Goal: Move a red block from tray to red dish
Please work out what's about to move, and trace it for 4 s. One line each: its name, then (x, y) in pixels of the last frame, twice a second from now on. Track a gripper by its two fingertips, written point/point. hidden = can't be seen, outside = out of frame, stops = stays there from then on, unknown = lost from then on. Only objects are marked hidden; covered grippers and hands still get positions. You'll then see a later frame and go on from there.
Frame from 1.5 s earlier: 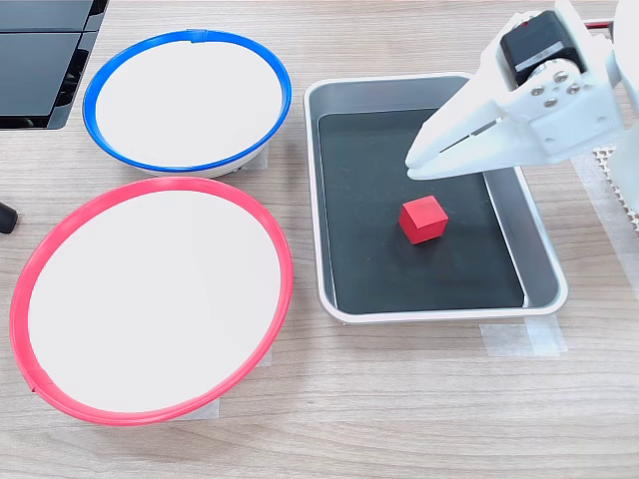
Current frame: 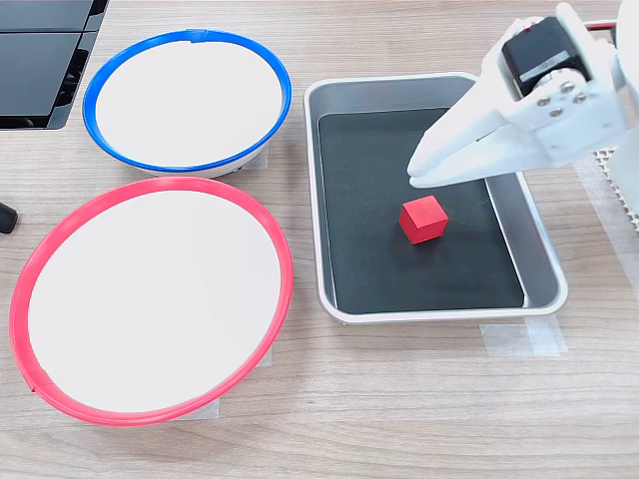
red block: (423, 220) (428, 217) (433, 215) (369, 239) (259, 281) (149, 323) stops
white robot gripper: (409, 173)/(411, 183) (410, 193)/(427, 191) (411, 214)/(442, 199) (351, 222)/(394, 206) (250, 222)/(303, 213) (150, 222)/(212, 220) (365, 117)/(366, 130) (405, 147)/(406, 157) (405, 150)/(407, 160)

